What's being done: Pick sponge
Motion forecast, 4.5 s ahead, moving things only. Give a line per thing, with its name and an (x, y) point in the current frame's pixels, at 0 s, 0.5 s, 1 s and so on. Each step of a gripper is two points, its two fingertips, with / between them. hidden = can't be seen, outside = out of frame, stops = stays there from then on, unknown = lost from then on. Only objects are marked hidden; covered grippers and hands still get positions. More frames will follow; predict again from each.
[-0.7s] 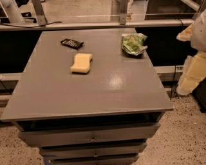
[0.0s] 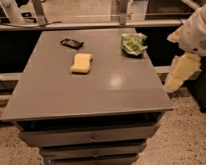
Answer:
yellow sponge: (81, 63) (81, 63) (81, 63) (81, 63) (81, 63) (81, 63) (81, 63) (80, 62) (80, 61) (80, 57)
robot gripper: (167, 89)/(168, 39) (131, 79)/(140, 38) (114, 75)/(128, 39) (104, 75)/(119, 41) (83, 75)/(101, 46) (71, 79)/(91, 53) (70, 80)/(90, 54) (74, 72)/(88, 55) (75, 68)/(86, 55) (74, 63)/(85, 52)

